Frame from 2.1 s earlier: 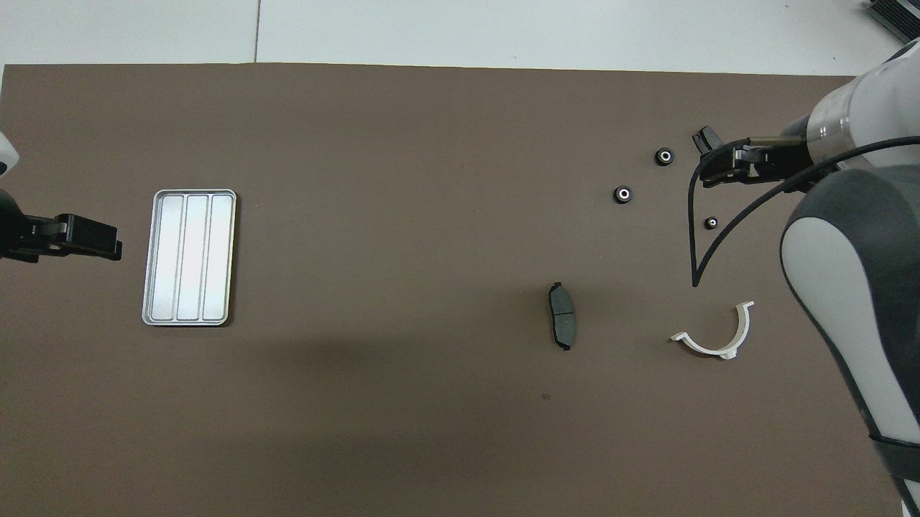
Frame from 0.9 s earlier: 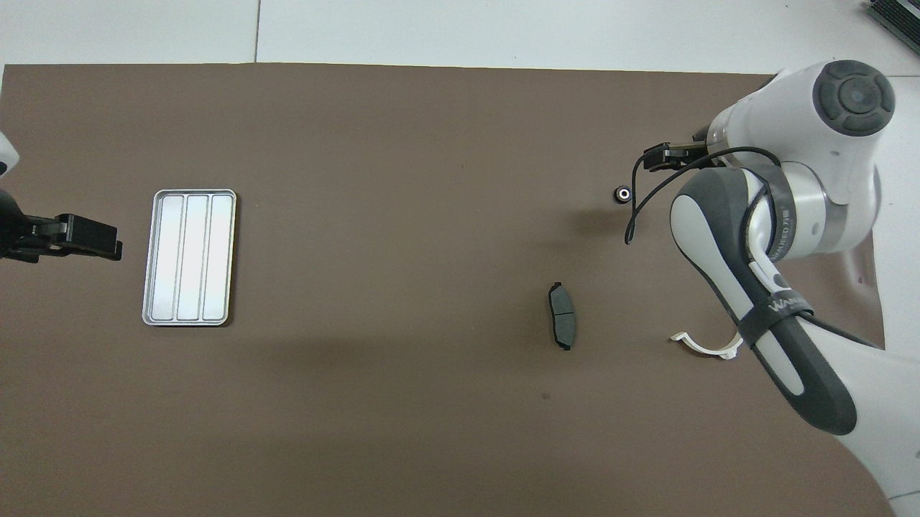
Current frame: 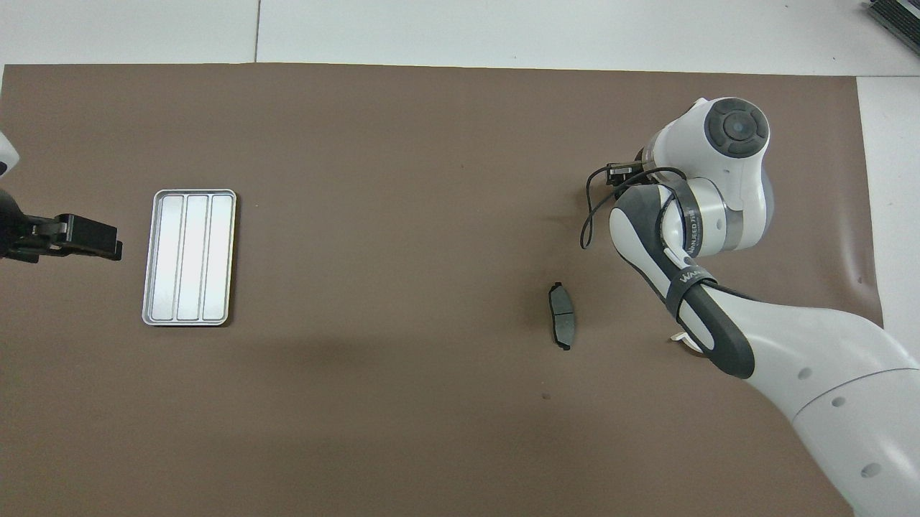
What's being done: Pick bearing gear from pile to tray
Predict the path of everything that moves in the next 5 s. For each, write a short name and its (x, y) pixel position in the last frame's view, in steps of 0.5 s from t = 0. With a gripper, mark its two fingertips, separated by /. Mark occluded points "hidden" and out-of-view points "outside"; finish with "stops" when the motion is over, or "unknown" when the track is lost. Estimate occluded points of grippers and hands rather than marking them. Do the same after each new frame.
robot's left gripper: (112, 250)/(33, 253) (112, 250)/(33, 253) (112, 250)/(33, 253) (112, 250)/(33, 253) (112, 250)/(33, 253) (112, 250)/(33, 253) (112, 249)/(33, 253) (124, 218)/(49, 226) (178, 186)/(119, 203) (294, 202)/(244, 223) (356, 230)/(312, 253)
robot's right gripper: (647, 178)/(616, 180) (639, 184)/(609, 184) (629, 190)/(605, 190) (625, 190)/(607, 190) (553, 185)/(535, 185) (436, 202)/(417, 203) (367, 240)/(348, 243) (350, 255)/(325, 260) (366, 255)/(325, 260) (493, 165)/(452, 165) (658, 116)/(619, 112)

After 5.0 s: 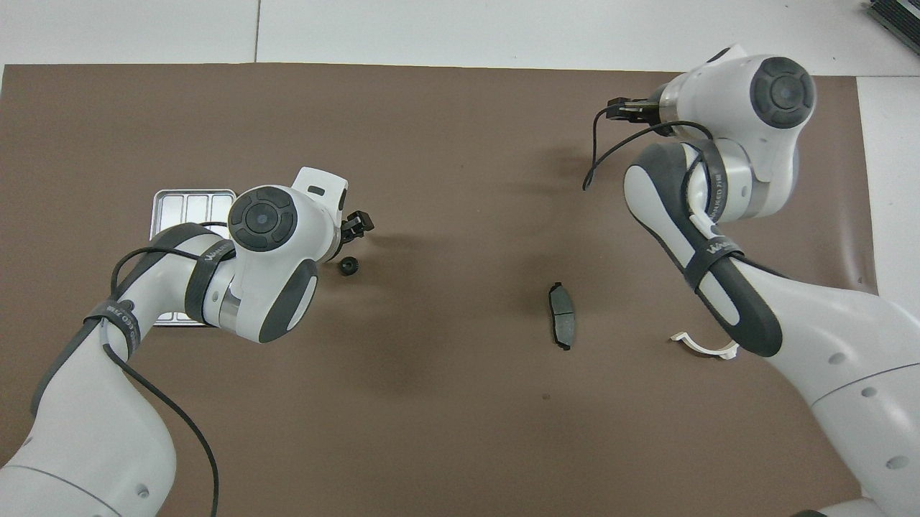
black bearing gear: (348, 266) (348, 266) hidden hidden hidden hidden (180, 266) (200, 281) (200, 281) (200, 281) hidden
black bearing gear: hidden (664, 157) (664, 157) hidden hidden hidden hidden hidden hidden hidden (339, 261)
robot's left gripper: (356, 229)/(312, 253) (362, 244)/(328, 263) (361, 253)/(330, 271) (358, 260)/(341, 269) (330, 244)/(313, 253) (221, 242)/(200, 251) (183, 267)/(163, 273) (203, 283)/(184, 288) (208, 266)/(170, 273) (219, 226)/(160, 244) (323, 220)/(272, 242)
robot's right gripper: (655, 117)/(616, 113) (688, 131)/(652, 125) (680, 147)/(650, 143) (676, 156)/(653, 153) (671, 156)/(654, 153) (588, 143)/(570, 144) (449, 165)/(431, 171) (339, 227)/(320, 235) (339, 249)/(317, 257) (373, 218)/(343, 224) (508, 166)/(481, 168)

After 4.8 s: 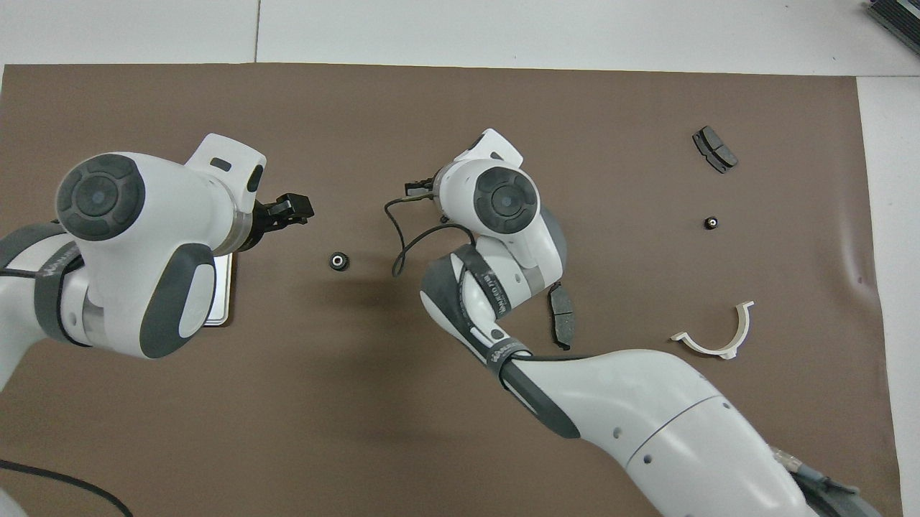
black bearing gear: (339, 261) (339, 261) (339, 261) hidden hidden (167, 253) (159, 280) (165, 290) stops
robot's left gripper: (301, 215)/(247, 237) (361, 234)/(314, 254) (359, 246)/(315, 263) (346, 254)/(327, 261) (312, 235)/(294, 242) (184, 241)/(164, 249) (158, 274)/(139, 281) (170, 282)/(149, 289) (174, 267)/(123, 282) (135, 231)/(72, 248) (126, 231)/(52, 242)
robot's right gripper: (458, 181)/(430, 183) (605, 146)/(579, 148) (686, 162)/(660, 163) (700, 185)/(673, 188) (732, 180)/(703, 183) (720, 197)/(693, 197) (729, 220)/(701, 219) (725, 225)/(700, 224) (721, 229)/(709, 229) (707, 210)/(695, 209) (619, 163)/(607, 164)

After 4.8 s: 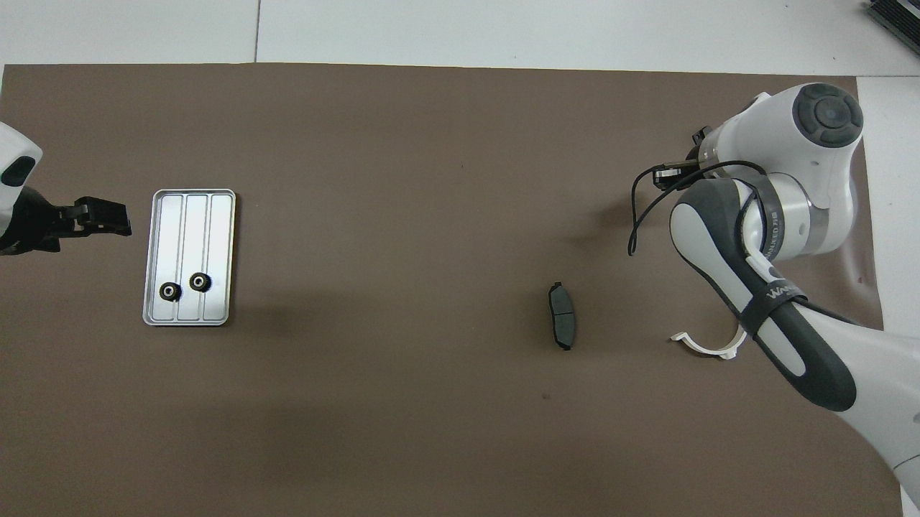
robot's left gripper: (122, 226)/(53, 242) (150, 229)/(74, 236) (161, 227)/(86, 233) (165, 220)/(91, 226) (193, 198)/(125, 212) (301, 182)/(248, 205) (374, 207)/(330, 228) (373, 224)/(351, 234) (370, 226)/(355, 233) (331, 202)/(320, 209) (187, 202)/(173, 207)
robot's right gripper: (676, 184)/(664, 184) (544, 164)/(532, 167) (402, 198)/(391, 202) (362, 223)/(343, 226) (395, 208)/(363, 210) (479, 159)/(444, 160) (631, 124)/(593, 122) (784, 145)/(741, 142) (845, 193)/(800, 187) (863, 237)/(810, 230) (874, 234)/(804, 226)

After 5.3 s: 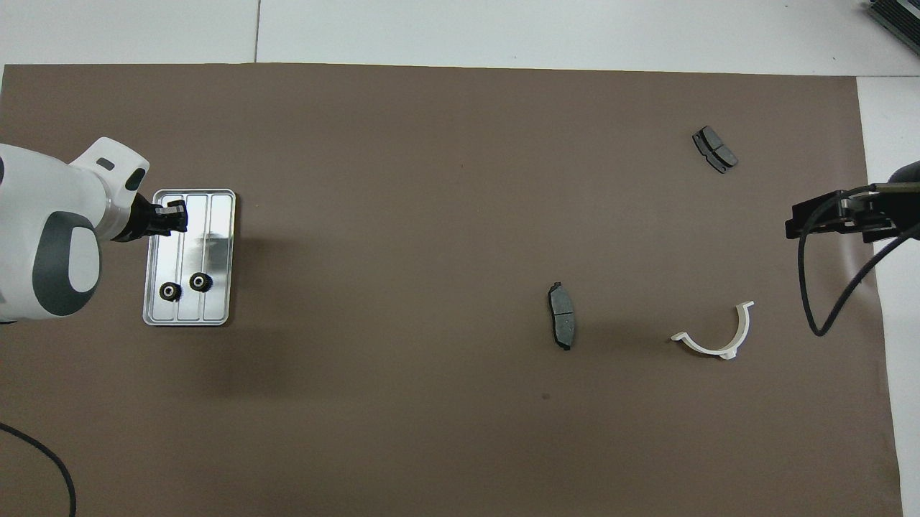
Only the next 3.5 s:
robot's left gripper: (179, 223)/(166, 227) (203, 242)/(184, 246) (186, 211)/(129, 218) (207, 241)/(141, 240) (148, 250)/(72, 254) (114, 244)/(33, 250) (117, 247)/(37, 252) (122, 247)/(41, 251)
robot's right gripper: (865, 233)/(792, 230) (863, 237)/(788, 236) (843, 227)/(769, 228) (830, 222)/(759, 223) stops

